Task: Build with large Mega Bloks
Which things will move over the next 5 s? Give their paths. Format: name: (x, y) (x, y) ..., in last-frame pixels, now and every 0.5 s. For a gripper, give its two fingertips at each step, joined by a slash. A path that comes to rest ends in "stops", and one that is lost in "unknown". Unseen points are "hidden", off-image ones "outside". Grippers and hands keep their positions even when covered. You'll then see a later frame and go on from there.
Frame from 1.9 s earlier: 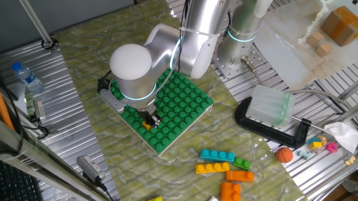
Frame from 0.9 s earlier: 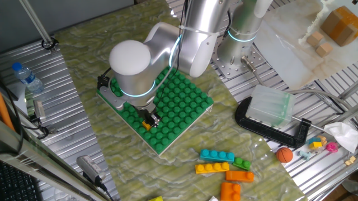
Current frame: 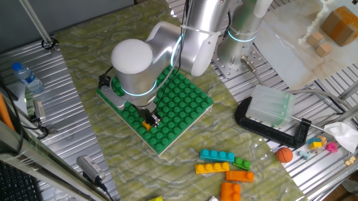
gripper: (151, 124)/(147, 120) (151, 124)/(147, 119) (152, 124)/(147, 119) (152, 125)/(145, 118) (154, 125)/(144, 115) (155, 123)/(143, 112) (151, 118)/(148, 116) (150, 117)/(150, 117) stops

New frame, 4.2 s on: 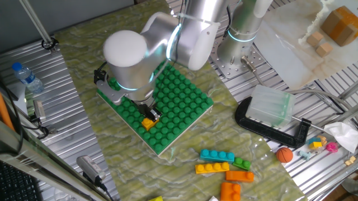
gripper: (149, 117)/(149, 117) (150, 117)/(150, 117) (152, 116)/(152, 116) (155, 118)/(155, 118) (160, 127)/(160, 127) (161, 127)/(161, 127) stops

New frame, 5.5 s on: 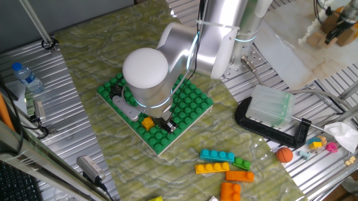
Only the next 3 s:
small wooden cube: (328, 41) (335, 30) hidden hidden hidden hidden hidden

